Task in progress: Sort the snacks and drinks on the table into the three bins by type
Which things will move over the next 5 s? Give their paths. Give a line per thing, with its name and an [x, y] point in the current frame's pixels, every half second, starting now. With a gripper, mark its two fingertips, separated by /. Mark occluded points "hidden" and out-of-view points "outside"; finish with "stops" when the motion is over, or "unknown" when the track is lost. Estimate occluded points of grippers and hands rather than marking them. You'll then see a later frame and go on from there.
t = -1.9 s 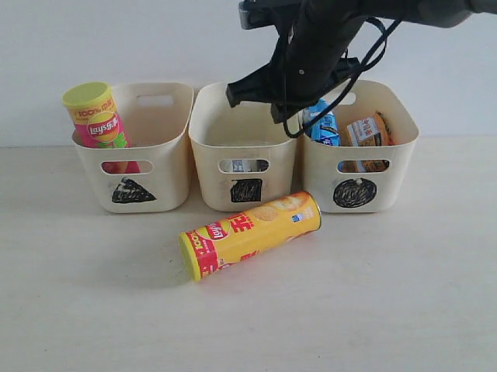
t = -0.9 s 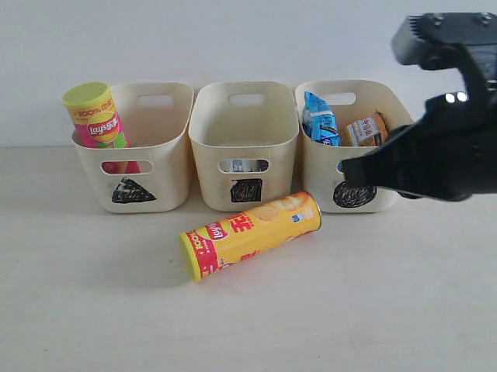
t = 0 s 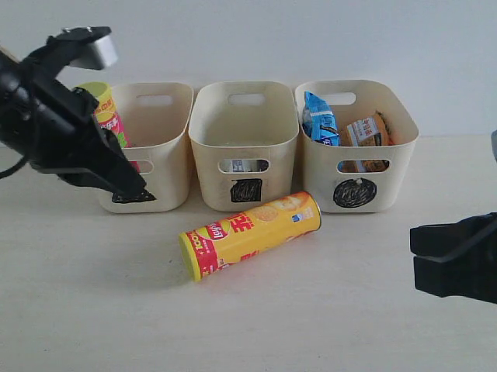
yellow Lay's chip can: [250, 235] [250, 235] [250, 235] [250, 235] [222, 164] [194, 92] [161, 69] [136, 64] [135, 88] [145, 143] [144, 157]
pink Lay's chip can: [106, 142] [106, 142] [106, 142] [106, 142] [106, 142] [106, 142] [106, 142] [103, 142] [98, 143] stops
robot's left gripper: [139, 192]/[141, 193] [192, 189]/[231, 214] [209, 210]/[251, 242] [214, 227]/[252, 261] [211, 253]/[235, 277] [179, 133]/[216, 149] [118, 79]/[160, 74] [121, 97]/[160, 94] [110, 98]/[149, 92] [105, 87]/[148, 80] [107, 50]/[111, 50]
robot's right gripper: [409, 241]/[409, 241] [409, 241]/[409, 241] [409, 241]/[409, 241] [409, 241]/[409, 241] [409, 242]/[409, 242] [409, 242]/[409, 242] [409, 242]/[409, 242] [413, 259]/[413, 259] [416, 269]/[416, 269] stops

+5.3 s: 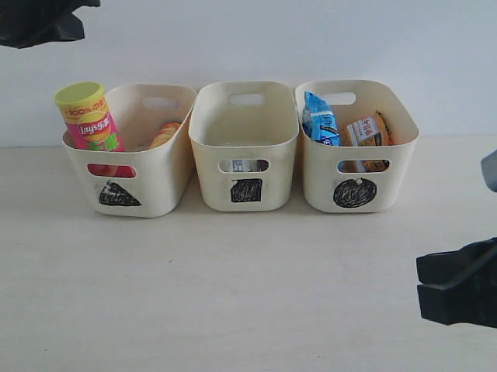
robot's left gripper: [75, 32]/[79, 32] outside outside outside outside outside outside stops
robot's right gripper: [416, 269]/[416, 269] [416, 269]/[416, 269] [416, 269]/[416, 269] [416, 269]/[416, 269] [416, 269]/[416, 269] [416, 269]/[417, 269] [417, 268]/[417, 268] [417, 268]/[417, 268] [418, 268]/[418, 268] outside outside

